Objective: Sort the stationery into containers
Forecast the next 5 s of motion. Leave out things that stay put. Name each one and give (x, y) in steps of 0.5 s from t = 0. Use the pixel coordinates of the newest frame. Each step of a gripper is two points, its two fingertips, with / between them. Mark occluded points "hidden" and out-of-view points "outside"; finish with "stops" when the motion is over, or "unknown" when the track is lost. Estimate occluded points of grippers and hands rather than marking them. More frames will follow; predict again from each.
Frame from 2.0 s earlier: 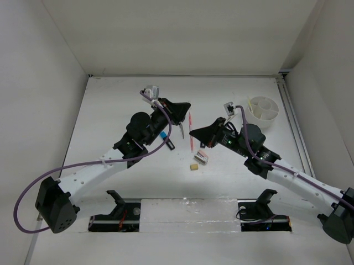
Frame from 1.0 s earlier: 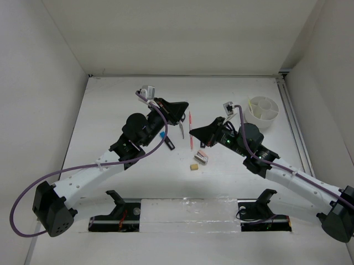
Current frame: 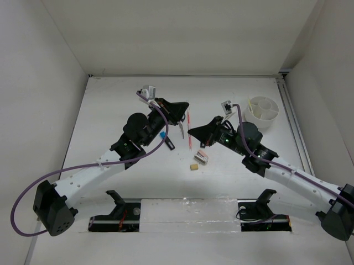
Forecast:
thin orange pen: (189, 128) (189, 128) (189, 128) (189, 128) (189, 128) (188, 127) (189, 127) (191, 126) (191, 125) (191, 122) (191, 119)
robot's left gripper: (186, 102)/(187, 102) (186, 102)/(187, 102) (186, 102)/(187, 102) (186, 104)/(187, 104) (187, 104)/(187, 104) (186, 104)/(187, 104) (187, 105)/(187, 105) (188, 107)/(189, 107) (188, 107)/(189, 107) (190, 107)/(191, 107) (189, 111)/(194, 113)
robot's right gripper: (189, 130)/(189, 130) (189, 131)/(189, 131) (189, 131)/(189, 131) (189, 131)/(189, 131) (189, 129)/(189, 129) (189, 128)/(189, 128) (189, 128)/(189, 128) (191, 127)/(191, 127) (192, 125)/(192, 125) (192, 124)/(192, 124) (191, 121)/(191, 121)

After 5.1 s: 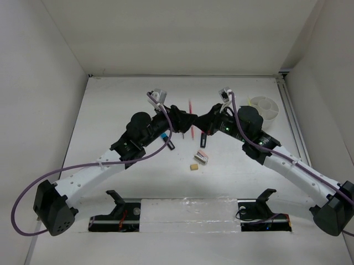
thin orange pen: (191, 118) (215, 107) (245, 93) (253, 92) hidden hidden hidden hidden hidden hidden hidden
robot's left gripper: (186, 112)/(196, 115) (164, 104)/(183, 105) (164, 127)/(183, 128) (168, 135)/(185, 138) (171, 137)/(187, 141) (174, 138)/(190, 143) (174, 138)/(190, 143) (174, 138)/(190, 143) (172, 137)/(188, 141) (158, 132)/(177, 127) (160, 138)/(178, 130)
robot's right gripper: (191, 120)/(191, 120) (209, 104)/(209, 104) (248, 91)/(248, 91) (254, 92)/(254, 92) (254, 98)/(254, 98) (258, 99)/(258, 99) (256, 103)/(256, 103) (255, 105)/(257, 105) (242, 100)/(260, 99) (232, 105)/(253, 107) (213, 120)/(232, 119)

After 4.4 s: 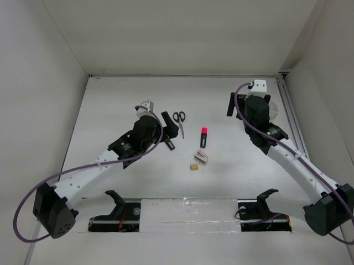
blue-capped highlighter: (167, 140) (167, 140) (167, 140) (171, 135) (182, 123) (196, 126) (207, 119) (243, 94) (262, 80) (262, 85) (261, 91)
robot's left gripper: (159, 132)/(177, 127) (159, 136)/(178, 128) (162, 146)/(172, 141) (162, 144)/(165, 143) (182, 129)/(185, 130) (195, 131)/(198, 133) (191, 128)/(207, 136) (180, 135)/(197, 142) (175, 138)/(191, 146) stops
robot's right gripper: (233, 103)/(254, 104) (217, 117)/(236, 117) (205, 130)/(222, 126) (207, 129)/(224, 124) (203, 122)/(216, 118) (195, 121)/(206, 119) (195, 118)/(197, 118) (245, 85)/(248, 85) (260, 72)/(263, 72) (259, 78)/(261, 78) (259, 85)/(261, 85)

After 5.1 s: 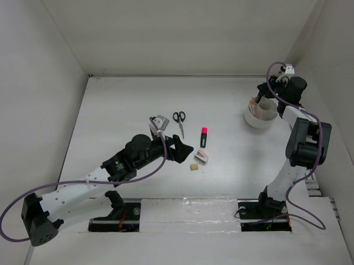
blue-capped highlighter: (261, 92) (258, 98) (256, 102) (257, 104) (257, 104) (257, 104) hidden hidden (257, 104) stops
pink-capped highlighter: (204, 137) (204, 137) (204, 137) (204, 137) (204, 137) (204, 137) hidden (205, 115) hidden (214, 112) (249, 84)
robot's left gripper: (176, 140)/(193, 147) (176, 140)/(193, 147) (175, 139)/(192, 146) (184, 134)/(203, 138) (199, 131)/(216, 136) (200, 137)/(206, 138) (195, 135)/(198, 136) (205, 120)/(208, 121) (208, 120)/(211, 122) (201, 118)/(217, 125) (183, 124)/(202, 131)
robot's right gripper: (258, 86)/(261, 86) (258, 87)/(261, 87) (257, 84)/(267, 84) (242, 70)/(260, 69) (239, 90)/(258, 90) (240, 93)/(259, 92) (236, 99)/(252, 99) (212, 109)/(224, 108) (204, 111)/(213, 112) (208, 110)/(210, 110) (252, 74)/(254, 74)

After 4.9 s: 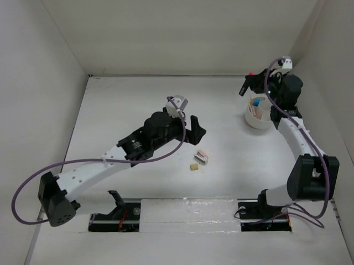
pink-capped highlighter: (246, 84) (262, 85) (262, 89) (263, 93) (263, 93) (262, 102) (263, 100) hidden (263, 100) stops
robot's left gripper: (187, 123)/(205, 130) (176, 130)/(195, 137) (177, 133)/(195, 141) (178, 134)/(196, 141) (177, 133)/(195, 141) (175, 131)/(193, 138) (171, 133)/(191, 136) (175, 137)/(195, 137) (184, 149)/(204, 146) (188, 153)/(206, 144) (190, 158)/(206, 149)
robot's right gripper: (247, 76)/(249, 76) (262, 77)/(265, 78) (265, 81)/(268, 81) (264, 86)/(266, 86) (264, 86)/(266, 86) (258, 84)/(271, 86) (234, 73)/(252, 73) (225, 117)/(244, 116) (225, 129)/(244, 127) (227, 133)/(246, 131) (230, 134)/(248, 132)

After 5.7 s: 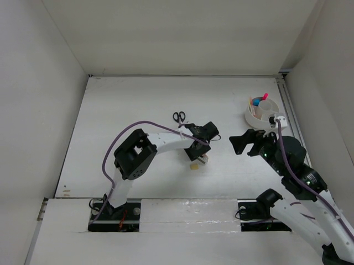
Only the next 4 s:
small pink and white stapler: (201, 157) (204, 151) (211, 132) (213, 125) hidden (226, 121) (251, 99) (282, 82) (276, 101)
robot's left gripper: (196, 158)/(203, 154) (200, 148)/(204, 146) (211, 118)/(214, 117) (214, 120)/(217, 119) (218, 122)/(221, 121) (212, 122)/(225, 121) (186, 117)/(207, 113) (166, 146)/(186, 144) (170, 145)/(189, 145)
robot's right gripper: (230, 136)/(248, 134) (227, 143)/(244, 140) (217, 142)/(231, 141) (212, 135)/(223, 133) (213, 126)/(219, 125) (214, 126)/(218, 124) (248, 100)/(253, 100) (280, 82)/(285, 81) (274, 102)/(278, 101)

